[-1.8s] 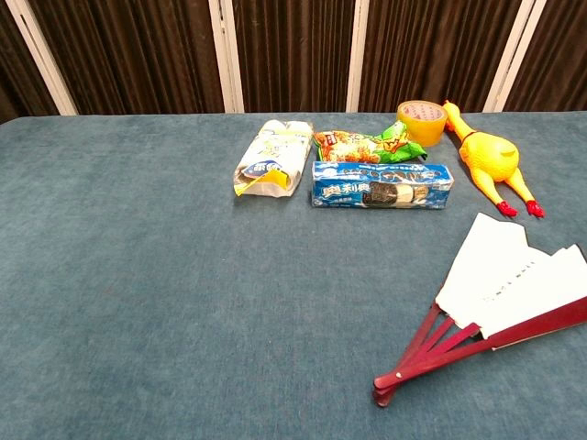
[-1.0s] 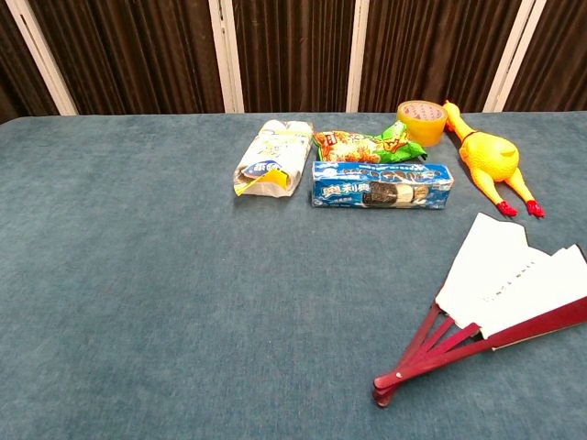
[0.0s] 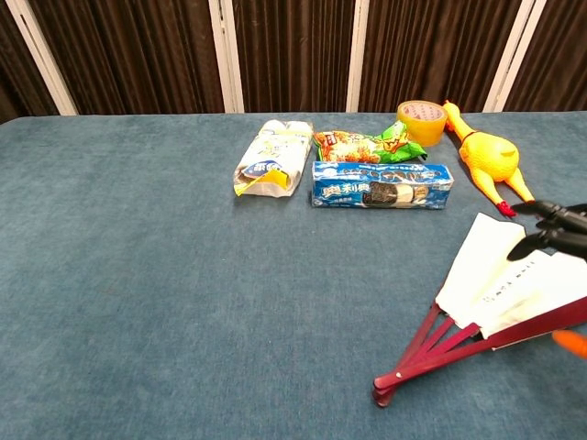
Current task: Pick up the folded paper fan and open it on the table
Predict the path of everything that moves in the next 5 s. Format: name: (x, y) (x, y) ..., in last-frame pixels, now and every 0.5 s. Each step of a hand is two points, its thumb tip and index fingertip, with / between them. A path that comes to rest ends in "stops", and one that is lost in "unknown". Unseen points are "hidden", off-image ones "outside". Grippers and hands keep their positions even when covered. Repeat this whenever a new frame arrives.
paper folding fan: (500, 298) (500, 299) (500, 298) (500, 298) (498, 299) (491, 293) (491, 287) (493, 281) (489, 242) (459, 176) (397, 108)
right robot hand: (554, 335)/(509, 258) (538, 357)/(499, 292) (539, 362)/(504, 307) (541, 360)/(515, 315) (528, 353)/(517, 321) (508, 331)/(507, 310) (512, 315)/(515, 299) (515, 298)/(521, 285) (514, 240)/(525, 226) (476, 157)/(488, 137) (397, 78)/(407, 52)

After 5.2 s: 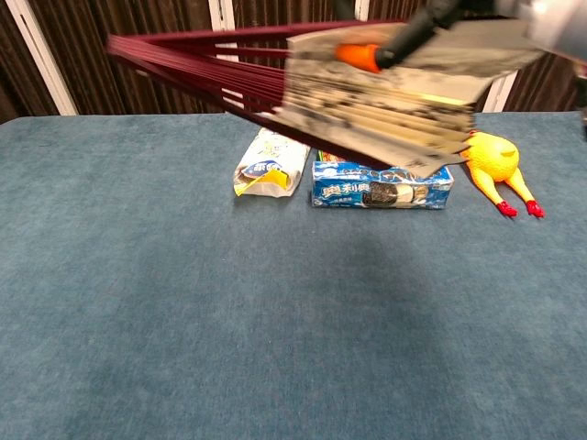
paper folding fan: (349, 86) (240, 112) (188, 97) (160, 81) (163, 90) (165, 87) (179, 85) (200, 84) (257, 60) (257, 41) (268, 24)
left robot hand: outside (16, 206)/(39, 106) (53, 221)/(83, 115) (100, 213)/(121, 115) (141, 221)/(172, 134) (177, 230)/(206, 149) (183, 190)/(194, 151) (181, 170)/(184, 150) (123, 122)/(116, 93) (42, 42)/(32, 14) (18, 20)/(10, 2)
right robot hand: (338, 52)/(349, 24) (225, 74)/(235, 44) (157, 55)/(169, 25) (123, 27)/(136, 0) (127, 40)/(139, 11) (129, 31)/(142, 3) (141, 32)/(154, 3) (161, 18)/(175, 0) outside outside outside

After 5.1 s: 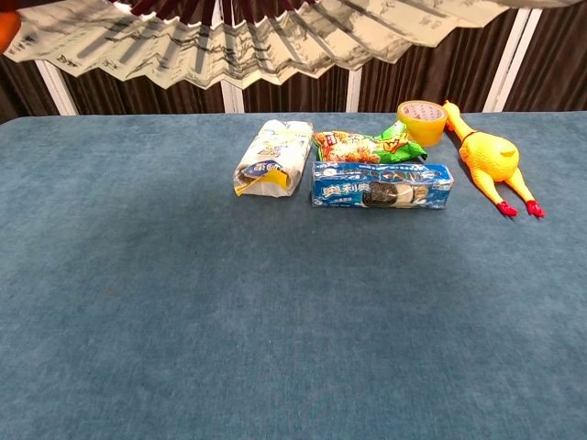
paper folding fan: (271, 20) (283, 44) (294, 99) (358, 176) (377, 192) (372, 189) (369, 188) (413, 195) (399, 212) (373, 211) (356, 225)
left robot hand: (13, 16)/(6, 0) (37, 32)/(40, 12) (68, 65)/(83, 28) (78, 98)/(93, 1) outside outside outside outside outside outside outside
right robot hand: outside (426, 37)/(447, 26) (441, 108)/(462, 95) (465, 178)/(475, 165) (500, 189)/(504, 173) (502, 178)/(498, 147) (500, 169)/(488, 115) (551, 171)/(530, 118) (544, 181)/(507, 126) (535, 90)/(499, 60) (537, 3)/(504, 0)

